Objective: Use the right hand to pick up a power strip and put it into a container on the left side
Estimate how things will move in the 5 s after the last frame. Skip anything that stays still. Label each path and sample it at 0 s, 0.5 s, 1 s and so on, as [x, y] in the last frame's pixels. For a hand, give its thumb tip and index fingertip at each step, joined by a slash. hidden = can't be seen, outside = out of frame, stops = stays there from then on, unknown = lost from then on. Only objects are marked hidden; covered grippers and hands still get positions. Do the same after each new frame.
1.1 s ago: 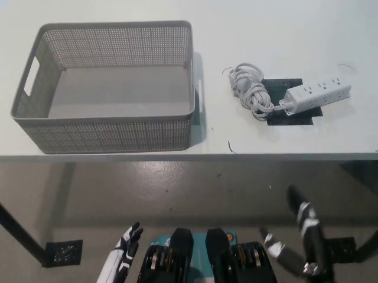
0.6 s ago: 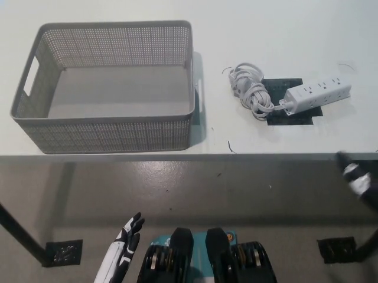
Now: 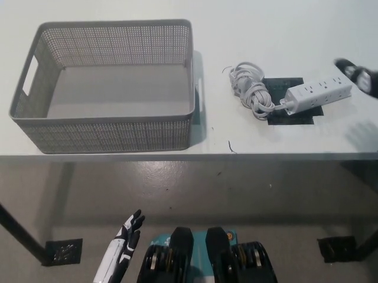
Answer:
white power strip with coiled cord: [290, 93] [290, 93] [290, 93] [290, 93] [292, 96] [297, 102] [303, 106] [301, 85] [296, 16] [260, 1] [183, 5]
right robot hand: [335, 62]/[375, 0] [297, 71]/[283, 0] [290, 102]/[273, 38] [284, 119]/[267, 66] [281, 122]/[269, 88] [283, 114]/[278, 99] [283, 112]/[277, 95] [279, 84]/[271, 63] [277, 9]/[273, 0] outside outside

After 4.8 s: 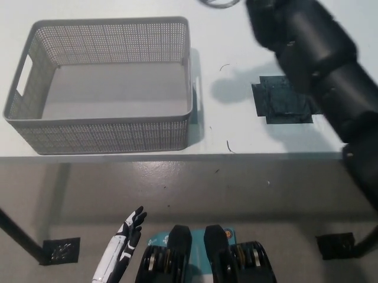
white power strip with coiled cord: [221, 2] [127, 8] [123, 20] [158, 68] [165, 75] [144, 87] [127, 88] stops
left robot hand: [141, 227]/[142, 206] [140, 226]/[142, 206] [140, 222]/[142, 201] [140, 222]/[142, 202] [140, 218]/[143, 194] [141, 212]/[145, 185] [143, 210]/[148, 184] [149, 213]/[149, 184] [150, 215]/[149, 186] [147, 215]/[149, 187] [146, 215]/[149, 189]
right robot hand: outside outside [105, 0]/[92, 0] [122, 35]/[106, 0] [137, 67]/[116, 21] [111, 106]/[78, 55] [77, 133]/[51, 87] [76, 34]/[88, 19] outside [182, 54]/[200, 2] [201, 116]/[222, 32]

